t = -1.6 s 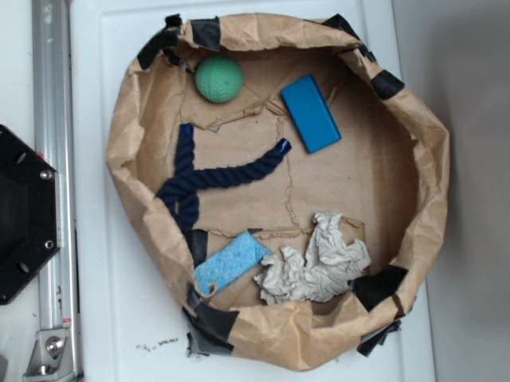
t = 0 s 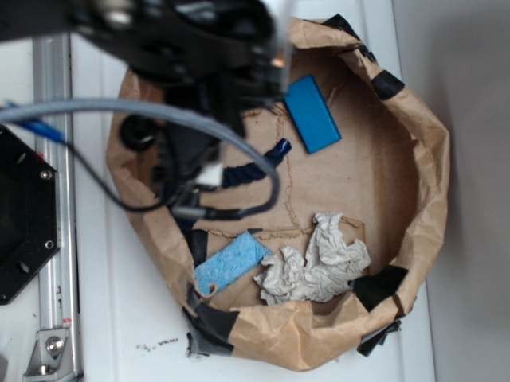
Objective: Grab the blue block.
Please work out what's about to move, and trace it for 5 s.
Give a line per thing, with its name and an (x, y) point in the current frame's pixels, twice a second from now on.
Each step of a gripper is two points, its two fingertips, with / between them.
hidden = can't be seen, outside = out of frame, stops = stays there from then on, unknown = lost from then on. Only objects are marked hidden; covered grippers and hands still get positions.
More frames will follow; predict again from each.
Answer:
blue block: (311, 114) (311, 114) (311, 114) (311, 114) (311, 114) (311, 115) (319, 122) (323, 123) (322, 142) (319, 166) (316, 194)
robot's right gripper: (228, 53)/(213, 160) (283, 95)/(242, 173) (307, 85)/(263, 151) (317, 68)/(271, 134) (340, 68)/(287, 127) (342, 79)/(289, 130) (347, 102)/(296, 148) (350, 106)/(309, 141) (345, 110)/(304, 146) (329, 181)/(289, 244) (305, 167)/(296, 256)

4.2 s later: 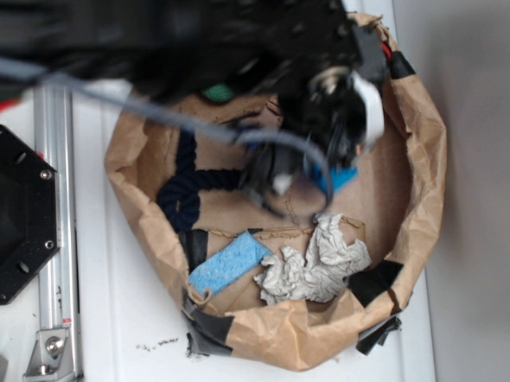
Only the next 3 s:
blue block: (321, 150) (318, 177) (304, 179) (273, 140) (270, 132) (275, 131) (279, 131)
robot's right gripper: (342, 141)/(300, 184) (332, 177)/(301, 257) (273, 128)/(278, 220) (241, 97)/(248, 184) (263, 101)/(270, 183) (265, 105)/(272, 184) (262, 105)/(269, 184)

